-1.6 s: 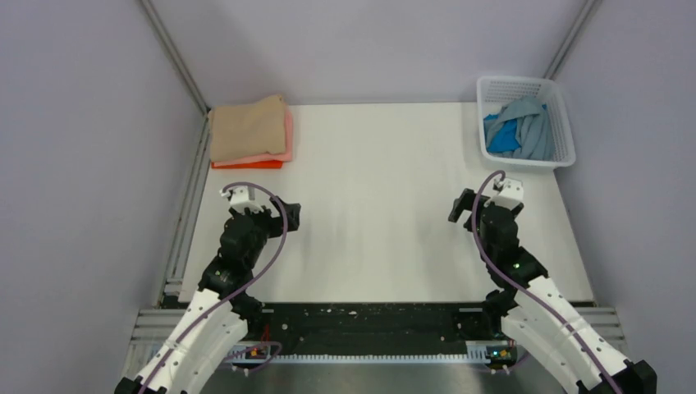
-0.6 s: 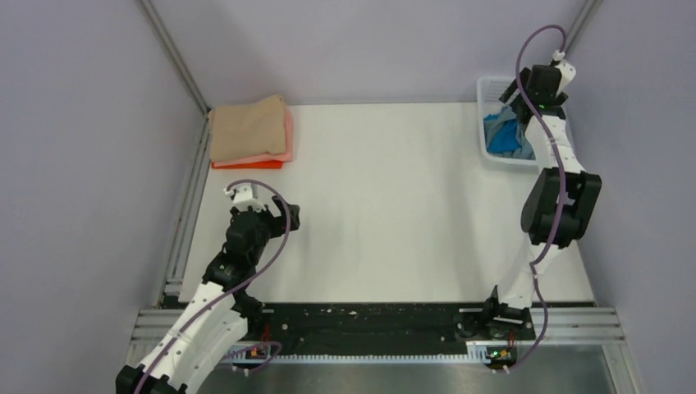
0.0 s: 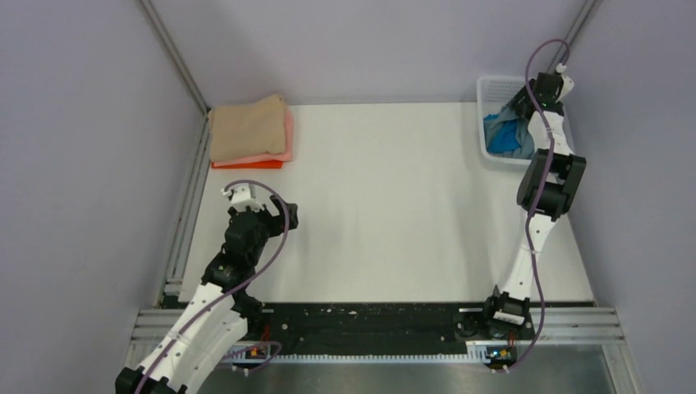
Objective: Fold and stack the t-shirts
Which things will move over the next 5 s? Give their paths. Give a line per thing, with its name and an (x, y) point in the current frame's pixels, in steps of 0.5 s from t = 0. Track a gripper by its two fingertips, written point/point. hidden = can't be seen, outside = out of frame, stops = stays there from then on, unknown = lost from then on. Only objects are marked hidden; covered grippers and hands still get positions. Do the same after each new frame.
grey-blue t-shirt: (525, 127) (529, 109) (534, 90) (534, 71) (502, 40) (378, 160) (386, 211) stops
bright blue t-shirt: (508, 133) (506, 126) (503, 120) (502, 114) (506, 113) stops
robot's left gripper: (267, 212)/(295, 205) (267, 214)/(295, 206) (267, 213)/(295, 205) (267, 212)/(294, 205) (266, 213)/(293, 205) (263, 216)/(289, 204) (266, 233)/(291, 217) (312, 262)/(335, 255) (332, 258)/(346, 257) (339, 252)/(339, 252) (338, 255)/(338, 255)
robot's right gripper: (513, 106)/(529, 120) (528, 97)/(529, 97) (556, 40)/(557, 40) outside outside (414, 49)/(415, 49) (431, 157)/(457, 165) (404, 200)/(433, 198) (401, 236)/(429, 230) (387, 257)/(409, 244) (391, 232)/(414, 225)

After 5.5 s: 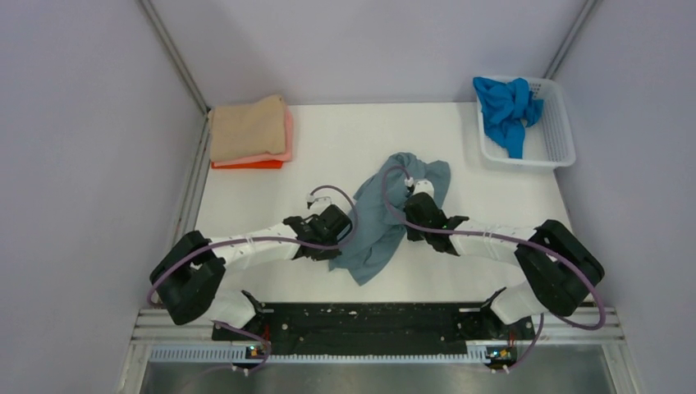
grey-blue t-shirt: (386, 214) (367, 207) (372, 199) (376, 198) (377, 143) (376, 134) (372, 187) (372, 187) (365, 192) (359, 198) (373, 190)
robot's left gripper: (331, 254)/(332, 254) (304, 206)/(304, 206) (228, 156)/(228, 156) (223, 123)/(223, 123) (247, 39)/(247, 39) (239, 134)/(239, 134) (249, 216)/(276, 201) (308, 190)/(333, 179) (332, 226)/(357, 219) (379, 250)/(404, 249) (397, 223)/(423, 223)
robot's right gripper: (410, 227)/(412, 227) (445, 175)/(446, 175) (531, 107)/(532, 108) (531, 83)/(532, 83) (522, 6)/(522, 6) (528, 88)/(529, 88) (494, 172)/(525, 174) (429, 198)/(460, 200) (415, 198)/(444, 202) (375, 153)/(400, 151) (371, 133)/(396, 128)

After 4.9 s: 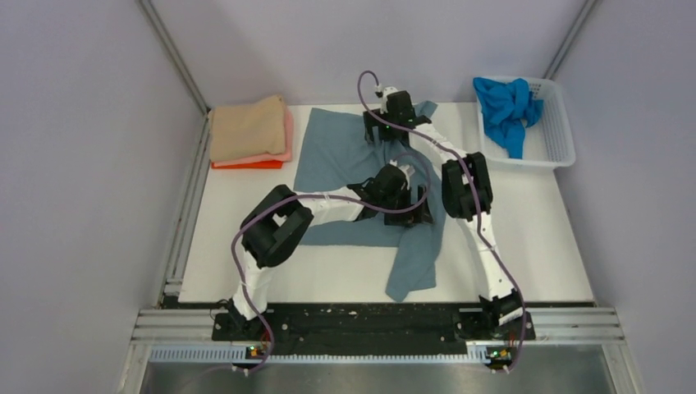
grey-blue t-shirt: (373, 190) (373, 190) (373, 190) (373, 190) (373, 190) (373, 190) (371, 187) (369, 182) (370, 181) (373, 170) (381, 178)
robot's left gripper: (409, 224)/(433, 222) (329, 227)/(359, 221) (270, 251)/(294, 234) (280, 247)/(296, 237) (293, 233)/(293, 233) (294, 232)/(294, 232) (293, 231)/(293, 231) (289, 232)/(289, 232) (285, 231)/(285, 231) (274, 165)/(274, 165) (190, 90)/(190, 90)
robot's right gripper: (366, 138)/(390, 132) (410, 113)/(439, 111) (410, 203)/(441, 200) (419, 212)/(451, 211) (414, 219)/(445, 215) (387, 287)/(401, 272) (401, 286)/(402, 285) (451, 223)/(452, 224) (476, 233)/(476, 233) (501, 158)/(502, 158) (575, 77)/(576, 77)

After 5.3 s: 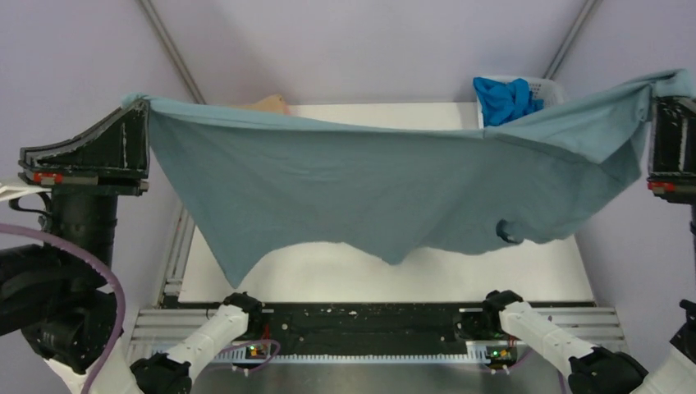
grey-blue t-shirt: (386, 183) (384, 213) (378, 237) (374, 251) (374, 250) (373, 248) (372, 246) (372, 245) (375, 237) (380, 224) (384, 212)
robot's left gripper: (141, 93)/(141, 93) (177, 73)/(177, 73) (280, 155)/(280, 155) (268, 154)/(295, 142) (296, 211)/(322, 200) (289, 224)/(315, 211) (287, 224)/(313, 211) (285, 222)/(312, 209) (291, 198)/(316, 185) (297, 184)/(321, 171) (302, 166)/(323, 151)
robot's right gripper: (663, 79)/(664, 78) (591, 12)/(592, 12) (452, 126)/(453, 126) (421, 126)/(452, 126) (405, 171)/(434, 173) (396, 159)/(422, 163) (387, 127)/(412, 130) (389, 127)/(416, 128) (420, 186)/(450, 189) (424, 165)/(452, 169) (419, 131)/(445, 134)

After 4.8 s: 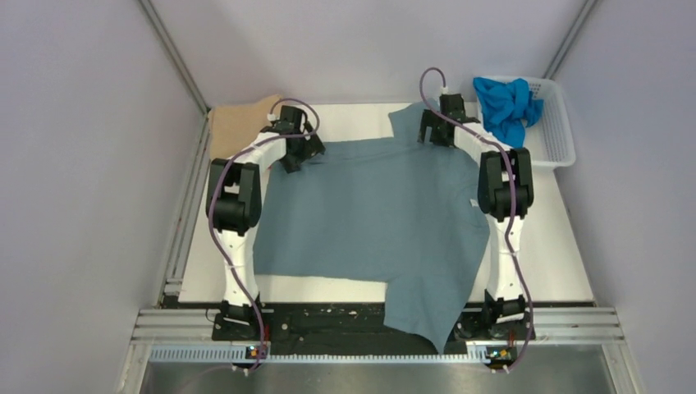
grey-blue t-shirt: (383, 216) (385, 207) (385, 207) (385, 207) (385, 207) (385, 207) (385, 207) (386, 207) (386, 208) (386, 203) (384, 189)
robot's left gripper: (300, 169)/(322, 155) (304, 163)/(326, 149) (275, 211)/(300, 193) (258, 282)/(276, 260) (270, 256)/(271, 255) (273, 252)/(273, 252) (276, 249)/(276, 249) (277, 250)/(277, 250) (274, 266)/(274, 266) (279, 259)/(279, 259) (283, 225)/(283, 225)
robot's right gripper: (421, 140)/(448, 144) (422, 133)/(448, 134) (425, 155)/(457, 155) (431, 187)/(462, 189) (431, 186)/(462, 188) (413, 230)/(441, 225) (432, 319)/(453, 308) (452, 316)/(455, 315) (449, 308)/(450, 308) (445, 267)/(446, 267) (450, 204)/(451, 204)

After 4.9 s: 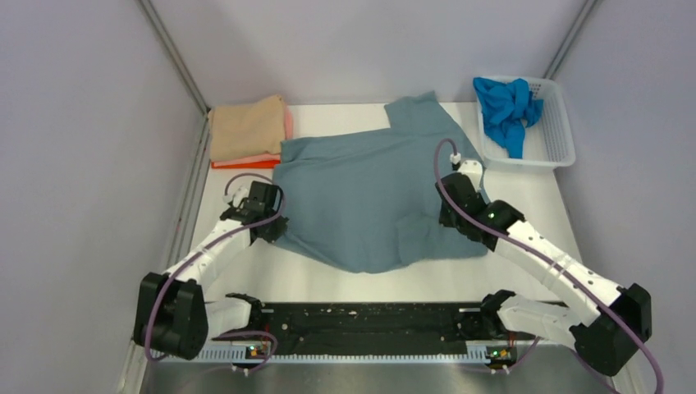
grey-blue t-shirt: (384, 190) (385, 183) (385, 180) (385, 180) (385, 180) (389, 200) (391, 220) (390, 227) stops
robot's left gripper: (284, 230)/(284, 230) (273, 210)/(273, 210) (270, 211)/(270, 211) (262, 210)/(281, 188) (295, 203)/(316, 184) (303, 215)/(323, 198) (305, 258)/(326, 239) (289, 241)/(313, 222) (273, 168)/(297, 153) (276, 178)/(296, 167) (284, 176)/(285, 176)
robot's right gripper: (448, 211)/(449, 211) (457, 173)/(457, 173) (453, 162)/(453, 162) (447, 140)/(465, 139) (416, 168)/(443, 170) (417, 201)/(443, 205) (428, 242)/(456, 250) (435, 206)/(464, 214) (433, 187)/(463, 193) stops

